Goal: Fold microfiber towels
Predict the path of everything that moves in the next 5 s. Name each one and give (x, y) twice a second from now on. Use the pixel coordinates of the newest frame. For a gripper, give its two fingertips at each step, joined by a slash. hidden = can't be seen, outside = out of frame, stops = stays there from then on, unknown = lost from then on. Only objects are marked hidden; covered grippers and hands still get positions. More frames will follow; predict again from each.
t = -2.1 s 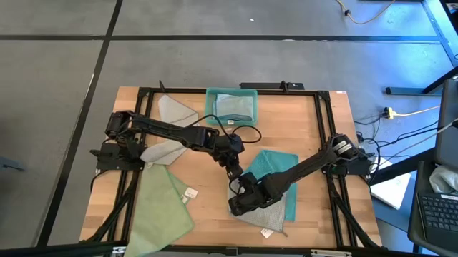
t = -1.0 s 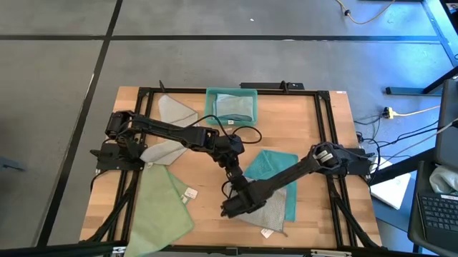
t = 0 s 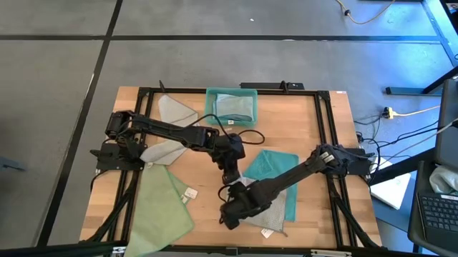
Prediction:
robot's left gripper: (239, 177)/(239, 177) (251, 184)/(251, 184) (263, 192)/(263, 192) (264, 189)/(264, 189) (264, 188)/(264, 191) (262, 182)/(262, 187) (244, 163)/(243, 170) (227, 169)/(227, 177) (225, 170)/(226, 178) (220, 174)/(221, 182) (220, 170)/(222, 178)
robot's right gripper: (243, 213)/(243, 212) (260, 223)/(260, 223) (273, 227)/(273, 227) (276, 226)/(277, 225) (276, 230)/(282, 226) (276, 228)/(288, 222) (264, 204)/(275, 199) (251, 199)/(260, 192) (246, 195)/(255, 187) (260, 195)/(258, 184) (255, 200)/(249, 190)

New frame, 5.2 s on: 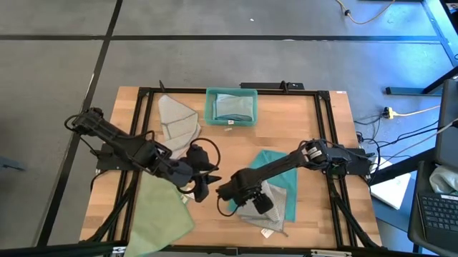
robot's right gripper: (261, 199)/(255, 189) (264, 200)/(262, 198) (272, 197)/(272, 196) (284, 202)/(282, 199) (287, 202)/(285, 197) (292, 201)/(290, 189) (261, 196)/(264, 184) (252, 182)/(251, 173) (254, 185)/(251, 178) stops

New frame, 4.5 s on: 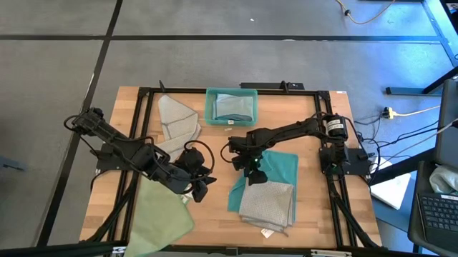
gray waffle-weave towel: (267, 204) (267, 204) (267, 204) (265, 201) (254, 184) (247, 140) (235, 119) (233, 118) (231, 117) (231, 116) (232, 113)
robot's left gripper: (212, 173)/(216, 180) (212, 173)/(216, 179) (212, 172)/(216, 179) (213, 172)/(216, 178) (212, 175)/(216, 181) (205, 165)/(207, 171) (199, 141)/(202, 147) (203, 113)/(210, 118) (205, 109)/(214, 114) (211, 108)/(218, 118) (213, 116)/(220, 127)
robot's right gripper: (250, 186)/(246, 178) (252, 186)/(248, 179) (252, 188)/(250, 184) (256, 189)/(256, 189) (253, 174)/(252, 174) (245, 129)/(245, 129) (234, 110)/(234, 110) (228, 106)/(227, 105) (224, 106)/(223, 105) (224, 106)/(224, 106) (222, 100)/(222, 100)

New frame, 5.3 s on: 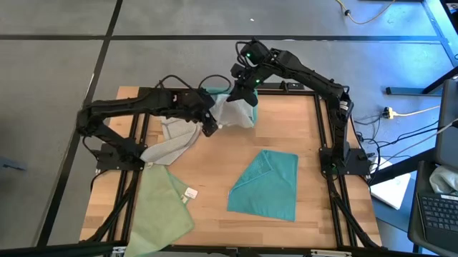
robot's left gripper: (210, 112)/(217, 121) (217, 117)/(217, 117) (215, 113)/(220, 120) (213, 118)/(218, 123) (208, 104)/(208, 104) (213, 102)/(213, 102) (216, 99)/(217, 102) (210, 94)/(213, 98) (209, 99)/(212, 102) (208, 94)/(211, 98) (216, 106)/(217, 110)
robot's right gripper: (227, 101)/(227, 101) (227, 99)/(227, 99) (227, 99)/(227, 98) (227, 98)/(227, 98) (228, 98)/(228, 97) (230, 95)/(230, 94) (238, 96)/(239, 95) (238, 89)/(243, 84) (239, 107)/(240, 103) (233, 89)/(235, 85) (241, 109)/(242, 106)

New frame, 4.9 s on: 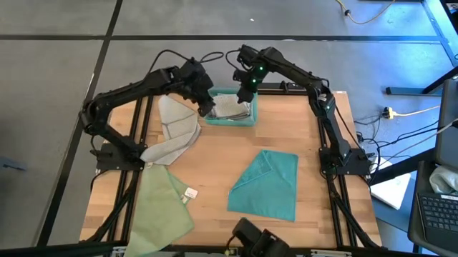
teal microfiber towel: (267, 188) (267, 188) (267, 188) (267, 188) (267, 188) (266, 188) (265, 190) (264, 191) (264, 191) (262, 196) (261, 200)
robot's left gripper: (213, 101)/(215, 105) (218, 118)/(219, 122) (223, 121)/(223, 126) (226, 129)/(227, 134) (225, 133)/(228, 137) (225, 129)/(228, 134) (225, 129)/(227, 134) (225, 129)/(227, 134) (225, 127)/(227, 132) (226, 129)/(227, 134) (225, 140)/(225, 145)
robot's right gripper: (238, 104)/(240, 101) (245, 117)/(247, 113) (255, 144)/(258, 139) (274, 165)/(274, 160) (271, 169)/(275, 165) (268, 171)/(273, 167) (264, 173)/(269, 171) (262, 171)/(264, 170) (262, 173)/(263, 173) (255, 187)/(256, 187) (245, 205)/(245, 205)

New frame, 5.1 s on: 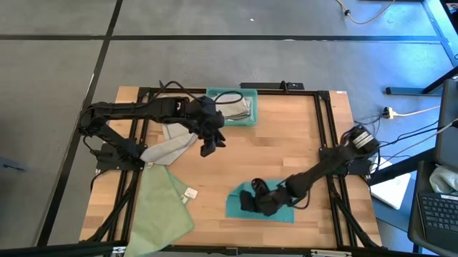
teal microfiber towel: (260, 201) (256, 205) (253, 207) (251, 209) (249, 211) stops
robot's left gripper: (225, 141)/(225, 147) (223, 153)/(223, 158) (223, 153)/(222, 158) (222, 153)/(222, 158) (222, 153)/(222, 158) (218, 156)/(217, 161) (214, 156)/(212, 162) (213, 157)/(214, 162) (212, 163)/(213, 169) stops
robot's right gripper: (241, 209)/(242, 209) (229, 215)/(229, 215) (228, 217)/(228, 217) (233, 224)/(233, 224) (224, 218)/(230, 218) (238, 220)/(248, 216) (276, 230)/(284, 225) (276, 220)/(283, 216) (271, 215)/(277, 212) (274, 219)/(276, 217) (286, 223)/(286, 223)

